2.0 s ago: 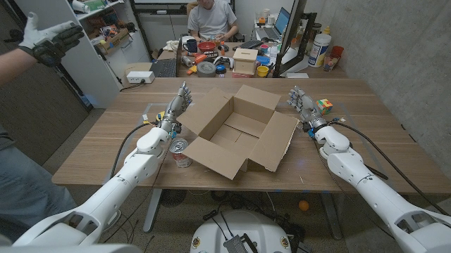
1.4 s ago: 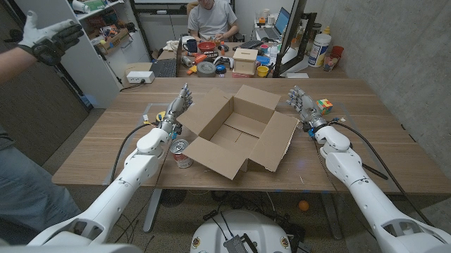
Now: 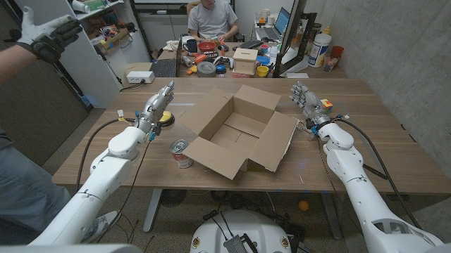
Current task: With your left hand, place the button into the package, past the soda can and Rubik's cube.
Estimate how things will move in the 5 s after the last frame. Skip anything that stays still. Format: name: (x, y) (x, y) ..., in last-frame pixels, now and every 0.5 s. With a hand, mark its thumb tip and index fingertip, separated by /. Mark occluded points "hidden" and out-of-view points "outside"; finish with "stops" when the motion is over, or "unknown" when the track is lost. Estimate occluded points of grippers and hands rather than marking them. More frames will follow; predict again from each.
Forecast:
left robot hand: (173, 82)/(173, 86) (168, 89)/(162, 88) (164, 97)/(152, 89) (159, 103)/(141, 90) (153, 105)/(133, 91) (156, 105)/(138, 90) (161, 105)/(145, 89) (166, 106)/(152, 90) (169, 108)/(155, 94) (173, 110)/(160, 98) (180, 112)/(168, 98)
right robot hand: (300, 82)/(292, 86) (297, 84)/(290, 88) (294, 86)/(288, 90) (292, 88)/(287, 92) (292, 90)/(286, 94) (292, 90)/(287, 94) (293, 89)/(287, 94) stops
gloved human hand: (27, 7)/(71, 15) (29, 10)/(72, 18) (31, 12)/(74, 20) (33, 14)/(75, 23) (34, 16)/(76, 25) (34, 16)/(76, 25) (34, 15)/(76, 24) (34, 14)/(76, 22) (35, 13)/(76, 21) stops

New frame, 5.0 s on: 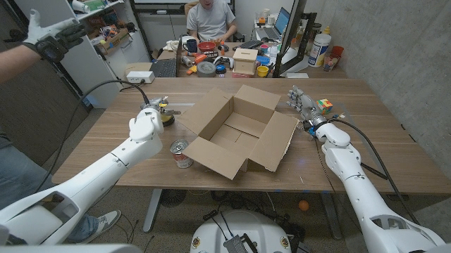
left robot hand: (180, 112)/(168, 98) (176, 116)/(163, 100) (176, 115)/(163, 98) (178, 115)/(166, 97) (178, 116)/(165, 98) (176, 118)/(166, 98) (176, 121)/(168, 99) (176, 123)/(171, 101) (177, 125)/(173, 101) (177, 122)/(174, 99) (176, 119)/(173, 96)
right robot hand: (294, 86)/(289, 91) (292, 86)/(288, 91) (291, 87)/(287, 93) (292, 87)/(288, 92) (292, 83)/(288, 89) (290, 79)/(286, 86) (288, 76)/(284, 83) (288, 74)/(283, 81) (289, 72)/(283, 79) (290, 71)/(284, 78) (291, 69)/(285, 76)
gloved human hand: (34, 10)/(76, 18) (38, 13)/(79, 22) (41, 14)/(81, 23) (39, 11)/(81, 20) (39, 7)/(80, 16) (36, 3)/(77, 12) (31, 0)/(74, 8) (28, 0)/(71, 6) (24, 0)/(69, 3) (19, 0)/(67, 2) (14, 0)/(65, 1)

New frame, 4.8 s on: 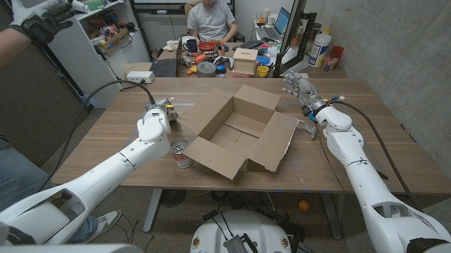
yellow button with black base: (167, 117) (165, 112) (163, 108) (164, 98) (180, 92) (192, 92) (204, 92) (216, 92) (227, 96) (234, 104) (240, 110)
left robot hand: (177, 121)/(174, 98) (175, 115)/(171, 93) (173, 110)/(168, 89) (173, 101)/(168, 82) (188, 97)/(186, 82) (198, 99)/(200, 84) (209, 101)/(213, 86) (219, 103)/(226, 88) (229, 107)/(237, 92) (234, 114)/(245, 100) (240, 119)/(252, 107)
right robot hand: (291, 70)/(285, 77) (292, 69)/(286, 76) (292, 69)/(287, 76) (295, 69)/(288, 76) (301, 70)/(294, 76) (302, 71)/(295, 77) (304, 72)/(297, 78) (306, 73)/(299, 80) (309, 73)/(302, 80) (310, 72)/(303, 80) (313, 73)/(305, 80)
gloved human hand: (16, 0)/(66, 1) (12, 0)/(64, 0) (8, 0)/(63, 0) (5, 0)/(60, 0) (4, 0)/(56, 0) stops

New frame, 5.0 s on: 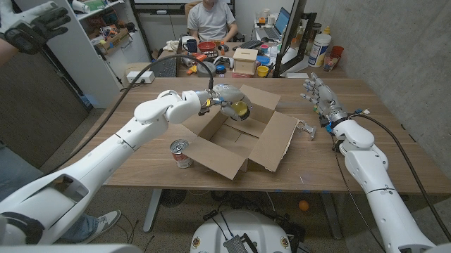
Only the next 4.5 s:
yellow button with black base: (240, 110) (247, 117) (250, 126) (251, 130) stops
left robot hand: (240, 119)/(252, 107) (246, 126)/(256, 112) (249, 136)/(261, 122) (250, 140)/(262, 127) (251, 143)/(263, 129) (252, 143)/(264, 127) (253, 143)/(266, 124) (251, 135)/(262, 114) (245, 114)/(251, 92) (227, 83)/(219, 64)
right robot hand: (313, 73)/(305, 80) (315, 74)/(308, 81) (318, 76)/(310, 83) (318, 78)/(311, 85) (319, 80)/(311, 87) (319, 81)/(311, 88) (319, 81)/(311, 88) (317, 81)/(310, 87) (317, 77)/(309, 83) (312, 67)/(305, 73)
gloved human hand: (4, 0)/(56, 2) (6, 0)/(58, 5) (8, 0)/(61, 8) (9, 1)/(61, 11) (9, 1)/(62, 13) (9, 1)/(62, 13) (9, 1)/(61, 13) (6, 0)/(58, 8) (1, 0)/(44, 1) outside

